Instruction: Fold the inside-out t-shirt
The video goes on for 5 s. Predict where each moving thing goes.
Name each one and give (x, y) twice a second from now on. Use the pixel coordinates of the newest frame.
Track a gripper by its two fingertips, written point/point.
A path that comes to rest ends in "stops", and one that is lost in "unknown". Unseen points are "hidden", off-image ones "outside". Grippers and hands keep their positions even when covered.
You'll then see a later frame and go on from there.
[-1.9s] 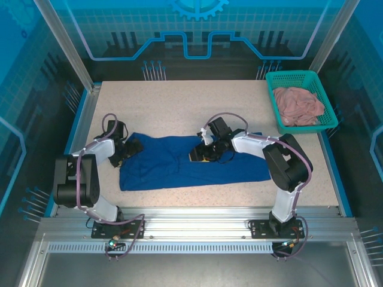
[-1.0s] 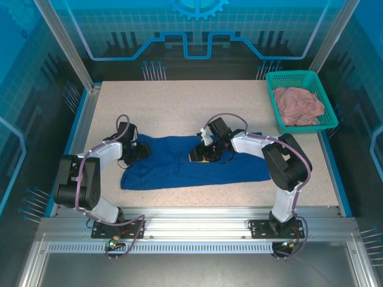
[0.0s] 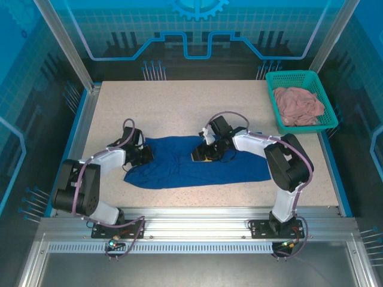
blue panda t-shirt: (196, 161) (183, 157) (169, 152) (161, 150) (162, 149) (171, 150) (181, 150) (187, 150) (189, 150) (192, 150) (193, 149)
robot's left gripper: (150, 158)/(150, 158) (132, 151)/(133, 150) (119, 141)/(120, 141) (112, 138)/(112, 138) (113, 136)/(113, 136) (134, 136)/(135, 136) (164, 136)/(164, 136) (179, 138)/(179, 138) (183, 138)/(183, 138) (204, 140)/(213, 137) (188, 136)/(204, 131)
robot's right gripper: (193, 159)/(201, 160) (215, 145)/(224, 145) (210, 145)/(220, 145) (211, 144)/(220, 143) (210, 148)/(219, 147) (210, 147)/(218, 147) (209, 147)/(218, 147) (209, 147)/(217, 147) (209, 147)/(217, 147) (222, 139)/(231, 140) (231, 139)/(241, 140)

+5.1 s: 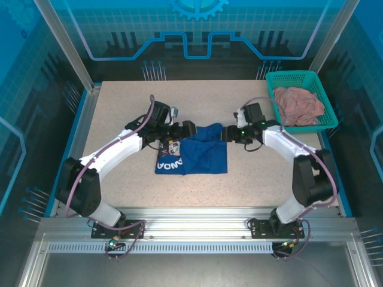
blue panda t-shirt: (193, 149) (193, 149) (193, 150) (193, 151) (193, 151) (200, 156) (201, 157) (202, 157) (205, 160) (208, 163) (208, 163)
robot's left gripper: (179, 138)/(195, 132) (184, 152)/(197, 149) (214, 159)/(224, 160) (206, 150)/(218, 153) (169, 147)/(183, 144) (188, 174)/(202, 175) (195, 139)/(208, 136) (183, 143)/(197, 140) (172, 144)/(187, 139) (175, 140)/(189, 135) (180, 140)/(187, 137)
robot's right gripper: (224, 137)/(234, 138) (215, 132)/(222, 133) (220, 122)/(225, 123) (231, 134)/(241, 137) (220, 165)/(226, 166) (228, 144)/(232, 144) (230, 142)/(239, 143) (225, 143)/(233, 144) (225, 125)/(236, 126) (221, 132)/(233, 133) (221, 133)/(230, 133)

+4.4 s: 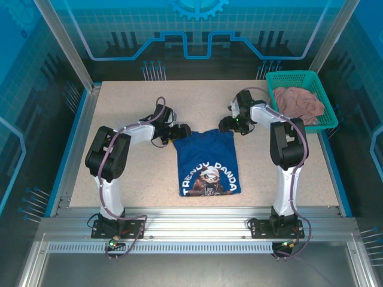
blue panda t-shirt: (208, 163) (208, 163) (209, 164) (208, 161) (206, 128) (204, 97) (205, 126) (206, 148) (206, 145) (207, 145) (188, 137)
robot's left gripper: (175, 140)/(189, 135) (180, 140)/(188, 137) (187, 141)/(188, 141) (183, 137)/(184, 137) (181, 111)/(181, 111) (176, 68)/(176, 68) (182, 136)/(183, 136) (182, 142)/(182, 142) (171, 141)/(178, 138) (173, 148)/(184, 141) (185, 146)/(186, 145)
robot's right gripper: (221, 131)/(234, 132) (221, 133)/(230, 133) (218, 136)/(222, 137) (221, 132)/(222, 132) (220, 105)/(221, 106) (222, 64)/(223, 64) (224, 130)/(225, 130) (225, 135)/(226, 135) (218, 129)/(224, 130) (226, 125)/(237, 125) (226, 129)/(236, 129)

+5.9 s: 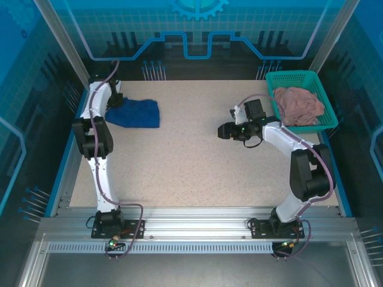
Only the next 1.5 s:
robot's left gripper: (112, 106)/(114, 107) (93, 102)/(114, 105) (112, 139)/(132, 132) (119, 138)/(139, 135)
robot's right gripper: (218, 134)/(228, 136) (222, 132)/(237, 130) (244, 135)/(266, 132) (250, 135)/(271, 133)

